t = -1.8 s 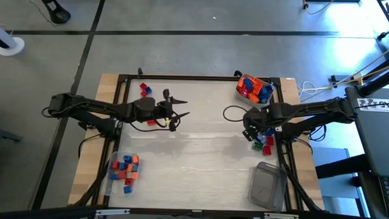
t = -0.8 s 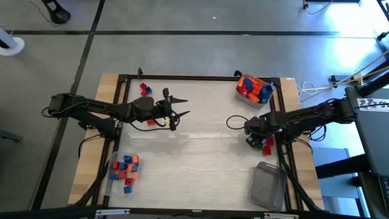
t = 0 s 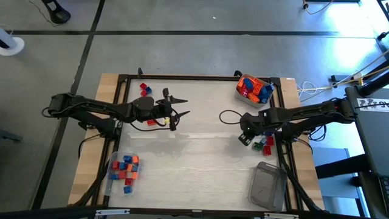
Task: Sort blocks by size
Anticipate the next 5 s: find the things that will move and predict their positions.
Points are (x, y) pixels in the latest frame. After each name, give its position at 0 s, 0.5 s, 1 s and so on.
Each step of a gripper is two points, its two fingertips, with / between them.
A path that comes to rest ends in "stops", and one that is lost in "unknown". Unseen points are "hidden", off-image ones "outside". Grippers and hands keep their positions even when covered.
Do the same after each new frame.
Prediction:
small blue block: hidden (217, 124) (207, 127) (203, 128) (202, 127) (200, 128) (196, 129) (194, 131) (193, 135) (180, 153) hidden
robot's left gripper: (188, 102)/(190, 111) (192, 115)/(191, 125) (198, 123)/(197, 132) (199, 124)/(199, 133) (199, 127)/(198, 135) (199, 127)/(198, 136) (199, 128)/(199, 134) (199, 128)/(198, 133) (197, 130)/(197, 137) (185, 150)/(183, 156) (142, 163)/(142, 169)
robot's right gripper: (246, 135)/(248, 133) (216, 126)/(217, 123) (205, 129)/(205, 126) (201, 130)/(200, 127) (200, 129)/(199, 127) (193, 131)/(193, 128) (193, 130)/(192, 127) (198, 132)/(197, 127) (216, 136)/(216, 130) (220, 145)/(219, 139) (221, 146)/(220, 139)

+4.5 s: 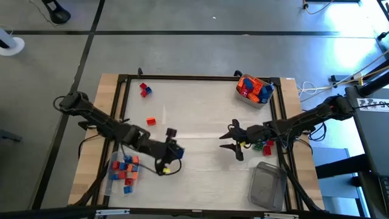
small blue block: (180, 153) hidden hidden hidden (132, 174) stops
robot's left gripper: (185, 150)/(183, 156) (142, 163)/(142, 169) (128, 166)/(130, 171) (127, 164)/(131, 173) (146, 144)/(150, 153) (157, 109)/(163, 117) (154, 95)/(161, 101) (153, 90)/(160, 95) (149, 89)/(156, 94) (150, 90)/(157, 95) (158, 100)/(164, 106)

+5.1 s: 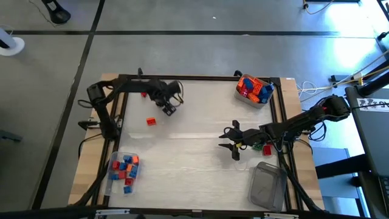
robot's left gripper: (161, 103)/(166, 109) (168, 118)/(172, 126) (170, 115)/(171, 124) (169, 116)/(169, 125) (169, 118)/(170, 126) (170, 122)/(171, 126) (168, 128)/(168, 133) (144, 149)/(145, 154) (127, 164)/(129, 169) (126, 164)/(129, 169) (126, 161)/(130, 168)

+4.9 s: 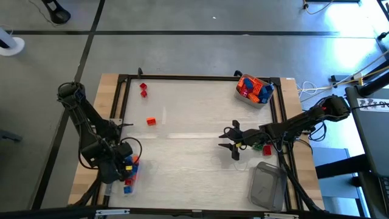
robot's left gripper: (125, 162)/(129, 169) (138, 150)/(142, 158) (150, 122)/(155, 128) (153, 100)/(159, 105) (148, 93)/(154, 97) (142, 90)/(149, 94) (142, 89)/(149, 92) (142, 89)/(148, 93) (143, 92)/(149, 96) (146, 94)/(148, 96) (149, 96)/(152, 98)

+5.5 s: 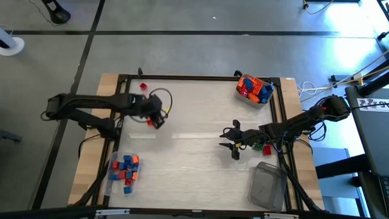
robot's left gripper: (158, 110)/(160, 113) (150, 150)/(151, 153) (132, 168)/(133, 171) (128, 166)/(130, 169) (127, 167)/(130, 173) (147, 146)/(149, 152) (160, 112)/(164, 118) (162, 94)/(168, 99) (150, 88)/(156, 91) (148, 84)/(153, 87) (144, 84)/(149, 86)

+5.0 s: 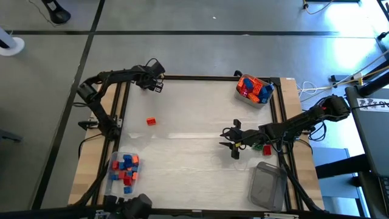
robot's left gripper: (144, 84)/(149, 86) (142, 87)/(148, 89) (150, 91)/(155, 94) (164, 106)/(168, 111) (171, 127)/(174, 133) (173, 133)/(174, 139) (177, 131)/(178, 140) (176, 125)/(175, 134) (176, 126)/(175, 135) (169, 128)/(170, 137) (156, 126)/(155, 134)

